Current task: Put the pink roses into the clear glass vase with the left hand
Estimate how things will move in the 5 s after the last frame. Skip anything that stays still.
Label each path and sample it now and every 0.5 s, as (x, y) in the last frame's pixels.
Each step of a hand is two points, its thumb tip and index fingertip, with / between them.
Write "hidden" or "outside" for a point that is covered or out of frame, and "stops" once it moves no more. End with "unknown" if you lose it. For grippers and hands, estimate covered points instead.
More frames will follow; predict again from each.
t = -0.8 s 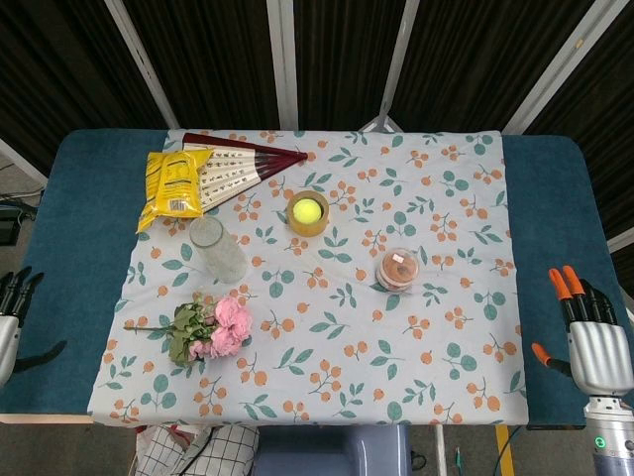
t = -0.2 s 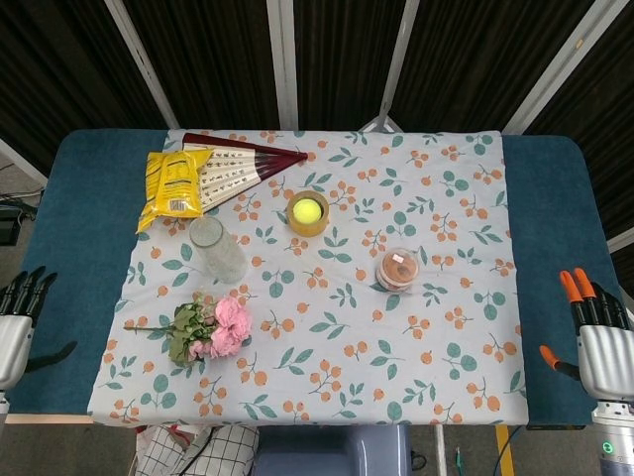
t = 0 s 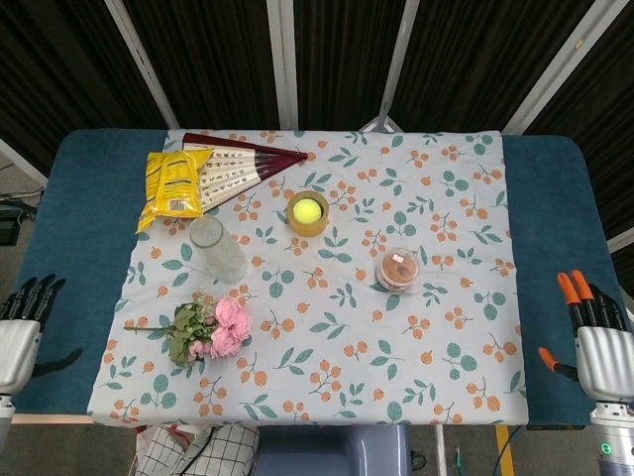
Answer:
pink rose bouquet: (207, 328) (207, 328) (207, 328) (213, 328) (222, 324) (237, 282) (230, 191) (230, 176) (229, 187) (213, 172) (171, 162)
left robot hand: (82, 349)/(64, 280) (144, 364)/(146, 296) (205, 355)/(212, 290) (217, 347)/(227, 294) (229, 333)/(241, 291) (233, 282)/(247, 239) (220, 206)/(231, 157) (223, 196)/(228, 153) (225, 208)/(230, 169) (208, 195)/(210, 150) (167, 188)/(166, 140)
right robot hand: (541, 349)/(561, 274) (540, 348)/(560, 273) (546, 347)/(570, 272) (552, 344)/(581, 270) (556, 342)/(589, 268) (552, 342)/(583, 269) (550, 340)/(576, 268) (554, 339)/(582, 267) stops

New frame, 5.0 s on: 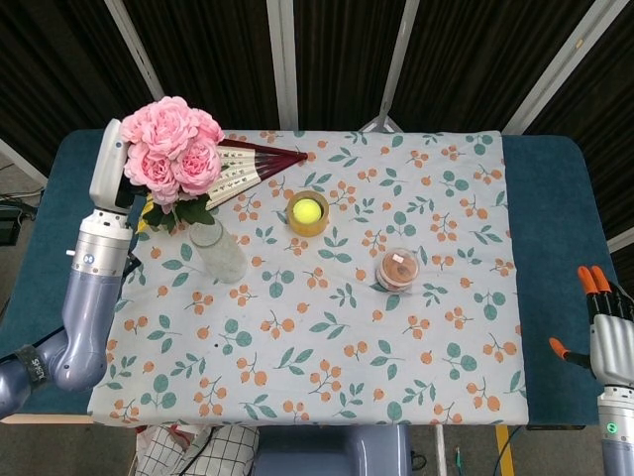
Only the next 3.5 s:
pink rose bouquet: (171, 162) (185, 173) (199, 182) (205, 181) (207, 178) (213, 184) (215, 203) (213, 212)
left robot hand: (167, 188)/(166, 140) (183, 197)/(182, 151) (197, 204)/(197, 161) (201, 203)/(203, 160) (203, 200)/(204, 156) (210, 205)/(211, 161) (207, 221)/(220, 153) (193, 246)/(189, 172)

